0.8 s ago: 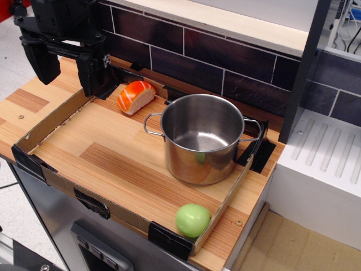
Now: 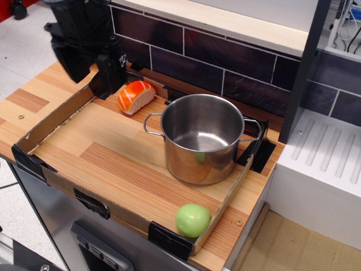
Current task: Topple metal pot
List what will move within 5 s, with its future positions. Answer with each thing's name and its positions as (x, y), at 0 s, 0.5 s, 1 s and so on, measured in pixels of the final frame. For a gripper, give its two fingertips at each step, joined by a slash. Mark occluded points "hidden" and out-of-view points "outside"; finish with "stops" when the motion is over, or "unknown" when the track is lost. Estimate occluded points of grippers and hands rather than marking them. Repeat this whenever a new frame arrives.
metal pot: (202, 139) (202, 139) (202, 139) (202, 139) (201, 139) (188, 135) (153, 108) (136, 108) (118, 107) (111, 111) (107, 116)
black robot gripper: (78, 81)/(115, 91) (109, 87)/(143, 98) (133, 97)/(168, 109) (148, 114)/(184, 126) (152, 125)/(173, 132) (145, 123)/(155, 127) (108, 93)/(119, 98) (93, 96)/(103, 101) (78, 100)/(87, 105) (60, 96)/(96, 106) (43, 83)/(93, 93)

